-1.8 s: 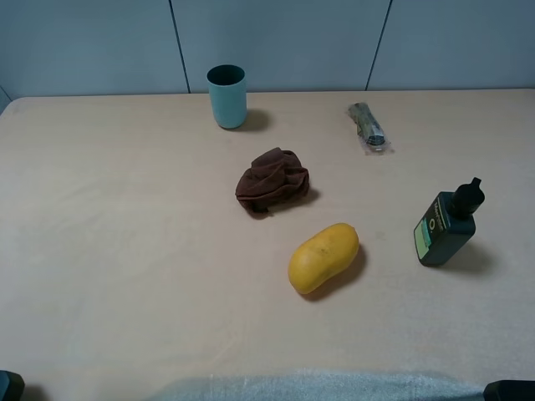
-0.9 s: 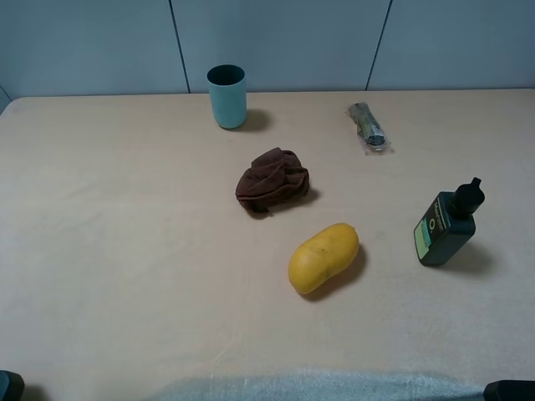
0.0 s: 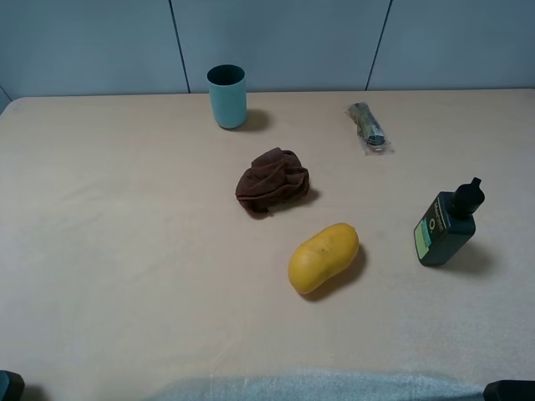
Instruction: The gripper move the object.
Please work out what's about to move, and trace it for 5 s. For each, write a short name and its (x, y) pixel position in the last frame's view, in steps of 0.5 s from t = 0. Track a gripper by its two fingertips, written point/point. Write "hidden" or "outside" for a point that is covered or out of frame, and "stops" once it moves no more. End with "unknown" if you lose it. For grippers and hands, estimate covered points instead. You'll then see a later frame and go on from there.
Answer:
black robot gripper: outside outside (524, 118)/(533, 117) (475, 144)/(533, 143) (454, 172)/(533, 169) (438, 202)/(523, 204) (424, 219)/(501, 216) (414, 229)/(486, 224) (416, 231)/(474, 226) (428, 231)/(462, 225) (432, 231)/(459, 224)

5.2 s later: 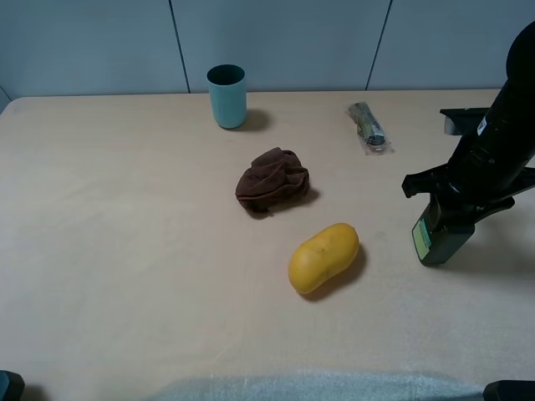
dark green bottle: (446, 224) (456, 218) (482, 206) (485, 183) (466, 177) (428, 160) (347, 122) (265, 106) (213, 112) (192, 134) (184, 156)
black robot gripper: (432, 231)/(459, 224) (441, 226)/(469, 219) (466, 215)/(497, 208) (467, 192)/(501, 186) (448, 186)/(483, 179) (411, 170)/(447, 163) (332, 132)/(368, 126) (250, 115)/(285, 109) (200, 121)/(231, 115) (180, 145)/(209, 138) (173, 168)/(199, 160)

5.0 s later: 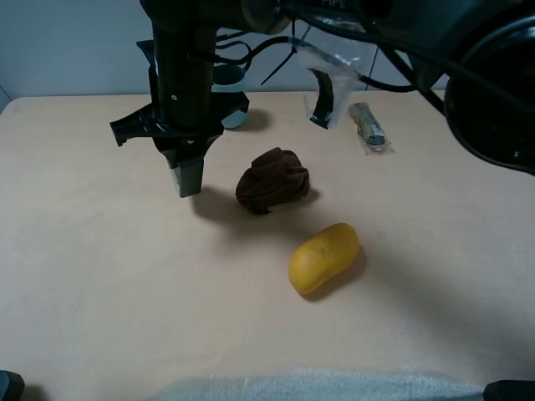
dark green bottle: (184, 155) (189, 165) (190, 164) (188, 163) (185, 163) stops
black robot gripper: (173, 167)/(199, 160) (179, 178)/(204, 170) (180, 178)/(205, 169) (170, 175)/(207, 162) (156, 170)/(210, 152) (145, 156)/(214, 135) (142, 127)/(220, 101) (129, 58)/(222, 35) (154, 33)/(253, 10) (216, 78)/(309, 40) (302, 111)/(389, 57)

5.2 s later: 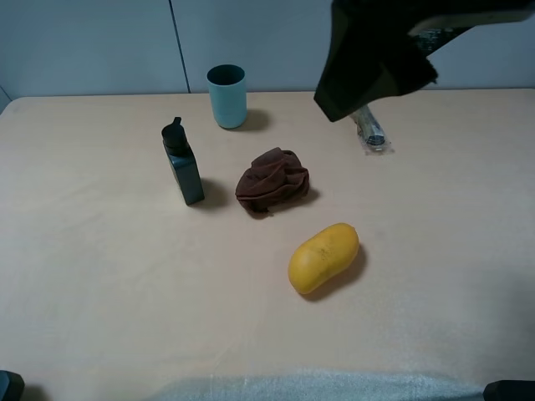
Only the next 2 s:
black robot gripper: (332, 120)/(418, 60) (408, 134)/(514, 75) outside outside outside

